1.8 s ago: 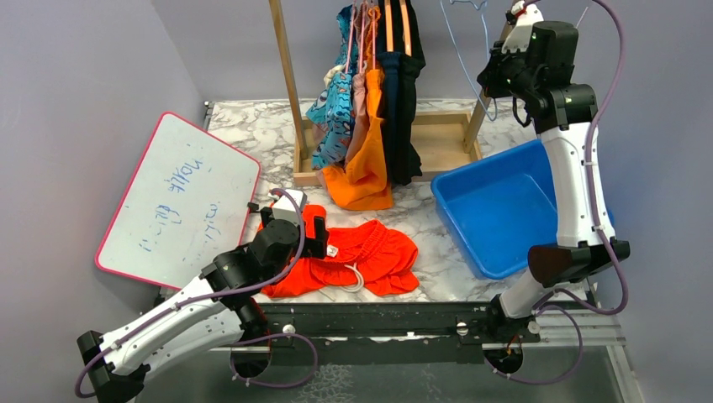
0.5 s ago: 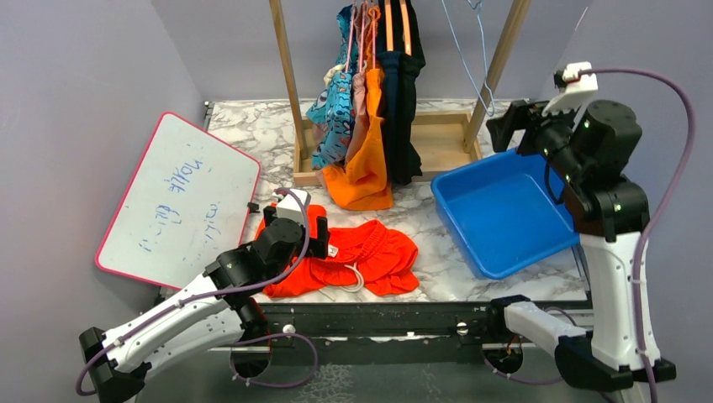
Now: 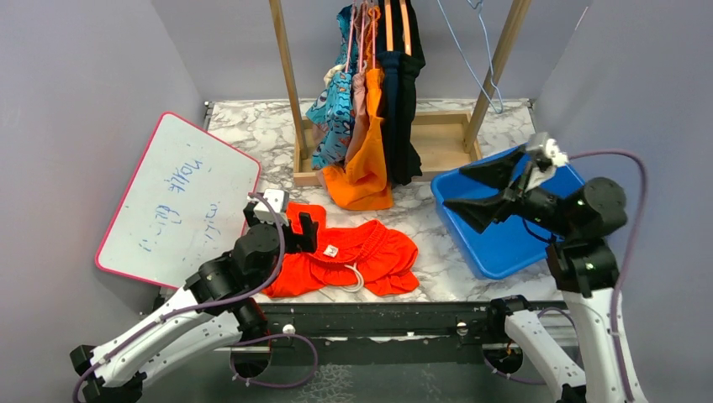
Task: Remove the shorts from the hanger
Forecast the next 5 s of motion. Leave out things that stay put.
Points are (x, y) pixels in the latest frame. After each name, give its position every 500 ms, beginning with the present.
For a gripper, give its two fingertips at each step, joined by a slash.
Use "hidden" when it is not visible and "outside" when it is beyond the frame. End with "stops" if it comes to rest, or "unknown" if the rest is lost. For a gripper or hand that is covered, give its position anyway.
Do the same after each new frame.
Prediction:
red-orange shorts with white drawstring: (338, 255) (338, 255) (338, 255) (338, 255) (340, 254) (346, 252) (369, 241) (393, 268) (397, 273) (403, 255) (445, 206)
robot's left gripper: (281, 217)/(316, 222) (282, 217)/(317, 223) (277, 218)/(312, 221) (253, 218)/(290, 212) stops
robot's right gripper: (445, 196)/(459, 168) (432, 233)/(439, 213) (365, 283)/(376, 256) (334, 270)/(339, 237) (325, 265)/(330, 236) (344, 254)/(345, 252) (373, 218)/(374, 214) (395, 261)/(398, 259) (388, 283)/(415, 270) (403, 264)/(408, 263) (453, 201)/(459, 201)

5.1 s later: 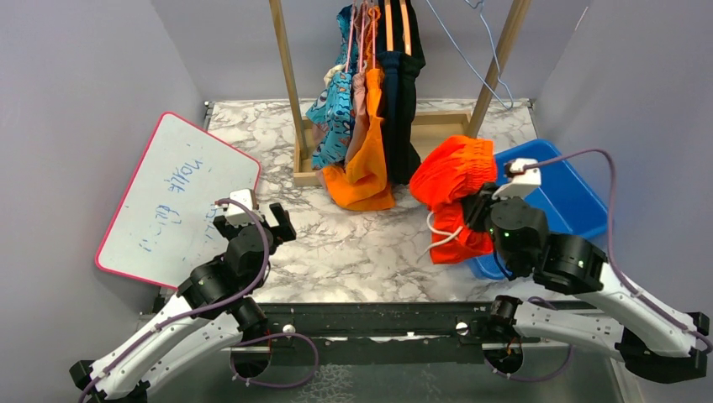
red-orange shorts with white drawstring: (459, 195) (498, 187) (480, 185) (528, 175) (538, 190) (538, 193) (533, 200) (528, 206) stops
robot's right gripper: (466, 193)/(473, 193) (505, 186)/(513, 188) (500, 179)/(508, 180) (545, 174)/(552, 178) (550, 181)/(556, 185) (555, 189)/(560, 193) (541, 196)/(547, 199) (539, 189)/(560, 198) (525, 162)/(546, 173) (504, 197)/(514, 204) (519, 205)/(530, 212)

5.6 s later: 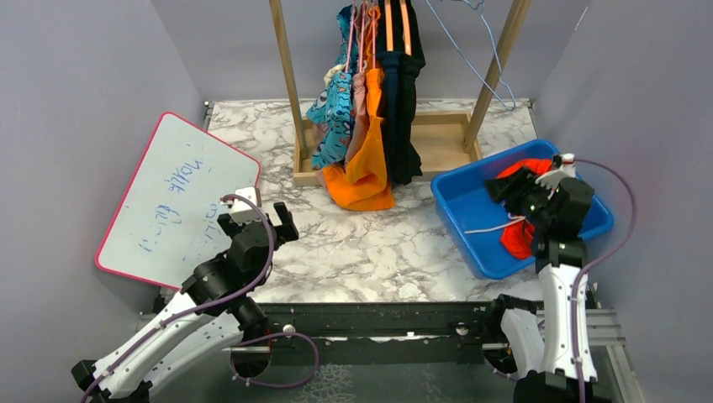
black shorts: (408, 98) (408, 98) (408, 98) (408, 98) (408, 98) (408, 98) (405, 98) (408, 97) (412, 94) (417, 91) (422, 91)
peach plastic hanger: (405, 25) (405, 25) (405, 25) (405, 25) (405, 25) (406, 25) (406, 25) (413, 24) (423, 23) (433, 21) (440, 23)
robot's left gripper: (252, 219)/(288, 212) (265, 214)/(301, 213) (249, 201)/(284, 196) (240, 204)/(275, 196) (242, 205)/(277, 198) stops
robot's right gripper: (486, 181)/(500, 188) (452, 208)/(459, 201) (417, 186)/(430, 178) (411, 111)/(430, 107) (402, 94)/(422, 90) (397, 78)/(417, 73) (396, 71)/(413, 67) (405, 70)/(422, 66) (421, 66)/(438, 63) (430, 56)/(448, 52) (436, 54)/(454, 50)

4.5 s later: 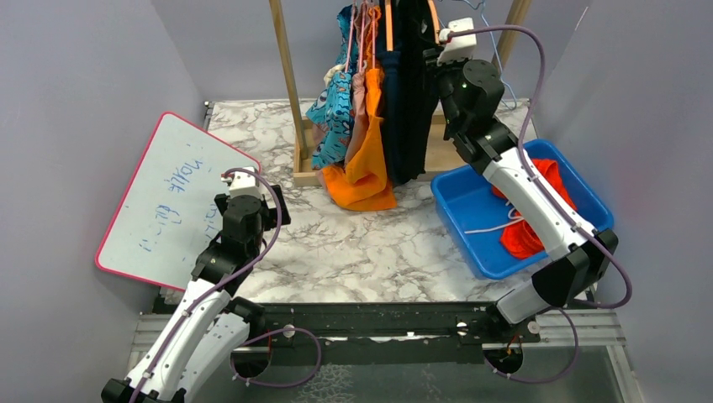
black shorts: (417, 91) (422, 91) (427, 92) (429, 95) (432, 97) (432, 95) (434, 96) (441, 113) (443, 162) (452, 217) (438, 229)
peach plastic hanger: (432, 21) (440, 23) (443, 22) (441, 18) (439, 14) (442, 13) (448, 21) (450, 52) (449, 117) (444, 177) (412, 206)
robot's right gripper: (430, 56)/(448, 53) (436, 53)/(455, 49) (425, 78)/(452, 72) (425, 58)/(450, 55) (435, 53)/(440, 53) (439, 42)/(444, 42) (443, 50)/(448, 50) (453, 85)/(457, 84) (459, 160)/(462, 159) (467, 216)/(470, 214) (434, 242)/(434, 240)

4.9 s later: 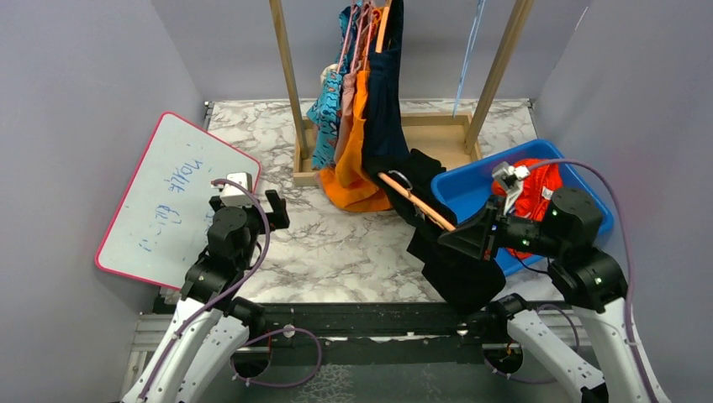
black shorts: (442, 230) (422, 225) (412, 234) (401, 244) (392, 252) (390, 252) (387, 253) (382, 254) (380, 254) (376, 255) (372, 257)
peach plastic hanger: (417, 203) (393, 218) (372, 218) (350, 217) (332, 218) (327, 223) (323, 224) (319, 225) stops
robot's left gripper: (247, 202)/(283, 199) (243, 199)/(279, 196) (245, 192)/(281, 197) (285, 191)/(315, 209) (310, 197)/(330, 213) (322, 204)/(325, 207) (318, 207)/(318, 207) (307, 206)/(308, 206) (305, 205)/(305, 205) (294, 201)/(295, 201) (287, 205)/(287, 205)
robot's right gripper: (439, 236)/(440, 234) (427, 246)/(427, 244) (379, 236)/(379, 234) (364, 234)/(365, 233) (357, 240)/(358, 239) (351, 244)/(351, 244) (351, 246)/(353, 241) (360, 241)/(368, 231) (364, 240)/(364, 239) (375, 239)/(376, 238) (376, 237)/(376, 237)

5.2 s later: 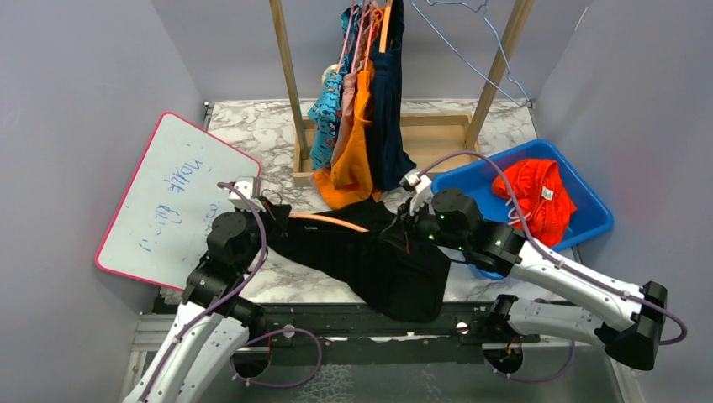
peach plastic hanger: (317, 223) (320, 223) (323, 222) (322, 222) (327, 223) (329, 234) (327, 236) (326, 238) (338, 241) (357, 245) (375, 249)
robot's left gripper: (286, 204)/(286, 204) (283, 203)/(283, 203) (276, 201)/(276, 201) (276, 199)/(276, 199) (285, 199)/(285, 199) (293, 203)/(293, 203) (302, 207)/(302, 207) (304, 207)/(304, 207) (302, 206)/(308, 208) (309, 200)/(331, 222) (287, 194)/(315, 208)
robot's right gripper: (384, 232)/(384, 231) (387, 231)/(388, 230) (395, 235)/(396, 235) (380, 219)/(381, 219) (375, 222)/(379, 220) (396, 245)/(410, 238) (374, 267)/(384, 251) (364, 279)/(368, 271) (365, 279)/(365, 279) (396, 290)/(396, 290) (411, 289)/(411, 289)

